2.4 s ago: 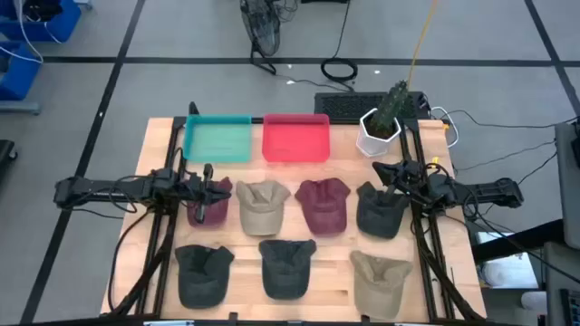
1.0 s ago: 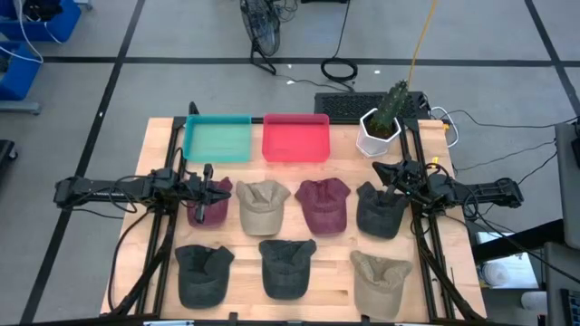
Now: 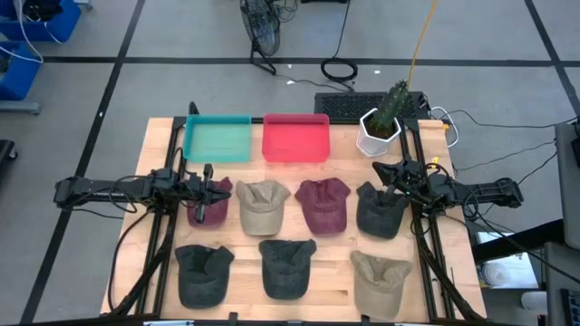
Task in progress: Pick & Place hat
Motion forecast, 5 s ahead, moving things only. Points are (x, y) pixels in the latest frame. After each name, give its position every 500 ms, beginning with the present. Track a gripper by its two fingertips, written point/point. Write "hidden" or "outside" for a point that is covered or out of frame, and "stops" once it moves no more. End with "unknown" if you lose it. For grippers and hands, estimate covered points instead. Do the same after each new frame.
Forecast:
robot's left gripper: (232, 196)/(232, 196) (232, 196)/(232, 196) (232, 196)/(232, 196) (232, 196)/(232, 197) (232, 196)/(232, 196) (232, 195)/(232, 195) (229, 187)/(229, 187) (225, 172)/(225, 172) (231, 175)/(231, 175) (236, 175)/(236, 175) (238, 176)/(238, 176)
robot's right gripper: (371, 167)/(371, 166) (371, 167)/(371, 166) (371, 167)/(371, 166) (371, 167)/(371, 166) (371, 167)/(371, 166) (371, 166)/(371, 166) (372, 165)/(372, 165) (368, 178)/(368, 178) (356, 192)/(356, 190) (336, 204)/(336, 197) (322, 209)/(322, 203)

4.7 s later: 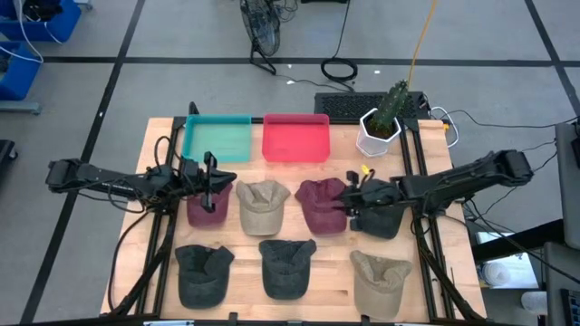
maroon cap: (324, 206) (324, 206) (323, 205) (322, 205) (322, 204) (307, 191) (294, 146) (294, 140) (295, 134) stops
robot's right gripper: (329, 207)/(329, 200) (321, 212)/(321, 206) (323, 210)/(323, 200) (322, 208)/(322, 203) (322, 206)/(322, 205) (311, 188)/(311, 188) (297, 143)/(297, 143) (294, 133)/(294, 133) (294, 127)/(294, 126) (296, 130)/(297, 124) (282, 160)/(283, 151)

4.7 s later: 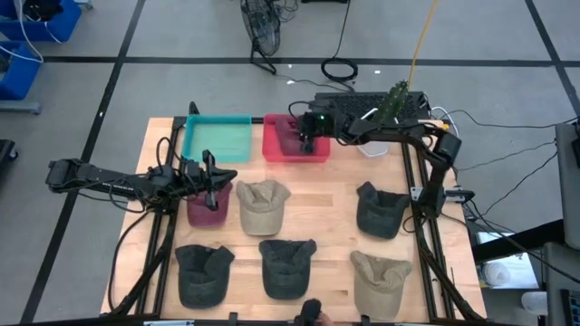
beige cap: (262, 206) (262, 206) (262, 206) (262, 206) (262, 206) (262, 206) (264, 205) (271, 205) (276, 204) (277, 203) (274, 196)
robot's left gripper: (238, 173)/(238, 173) (239, 173)/(239, 174) (245, 183)/(245, 186) (264, 193)/(265, 204) (266, 196)/(269, 206) (261, 201)/(264, 211) (263, 202)/(265, 210) (266, 207)/(266, 208) (277, 206)/(277, 206) (277, 205)/(277, 205) (273, 201)/(273, 201)
robot's right gripper: (290, 132)/(292, 123) (283, 183)/(283, 174) (297, 206)/(296, 198) (324, 210)/(323, 203) (331, 215)/(330, 207) stops

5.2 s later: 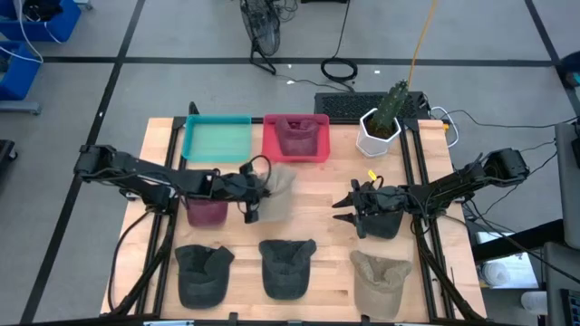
beige cap: (272, 192) (268, 183) (245, 148) (228, 134) (221, 135) stops
robot's left gripper: (272, 193)/(272, 194) (267, 182)/(267, 182) (246, 148)/(246, 148) (232, 134)/(232, 134) (228, 134)/(228, 134) (225, 135)/(225, 135) (220, 129)/(222, 134) (232, 139)/(234, 144) (216, 153)/(219, 157) (219, 151)/(222, 156) (206, 144)/(209, 148)

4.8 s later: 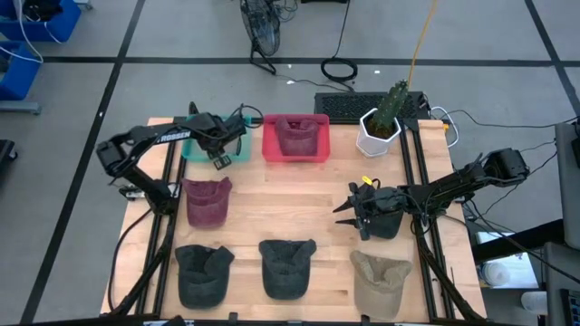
maroon cap: (208, 201) (208, 201) (208, 201) (208, 201) (208, 201) (208, 201) (208, 200) (229, 191) (259, 178) (282, 183) (289, 189)
robot's left gripper: (209, 146)/(211, 151) (215, 142)/(219, 147) (222, 143)/(226, 147) (233, 155)/(235, 160) (205, 188)/(207, 193) (194, 194)/(197, 203) (206, 195)/(208, 205) (224, 194)/(224, 194) (256, 173)/(256, 174) (280, 184)/(280, 184) (293, 183)/(294, 185)

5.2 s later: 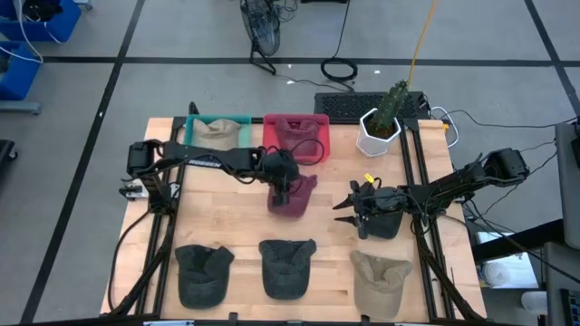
maroon cap: (291, 191) (291, 191) (291, 191) (291, 191) (291, 191) (291, 191) (291, 191) (292, 184) (293, 165) (294, 147) (296, 138)
robot's left gripper: (293, 180)/(293, 186) (288, 165)/(289, 170) (272, 161)/(272, 163) (266, 170)/(266, 171) (263, 177)/(263, 179) (263, 178)/(263, 178) (263, 177)/(263, 179) (263, 178)/(263, 179) (263, 176)/(263, 178) (263, 170)/(263, 173) (263, 163)/(263, 165)
robot's right gripper: (332, 218)/(331, 209) (330, 214)/(330, 205) (304, 200)/(306, 192) (284, 192)/(286, 183) (286, 192)/(288, 185) (291, 193)/(293, 186) (290, 190)/(291, 189) (288, 183)/(289, 183) (297, 156)/(297, 156) (297, 139)/(297, 139) (295, 132)/(295, 132)

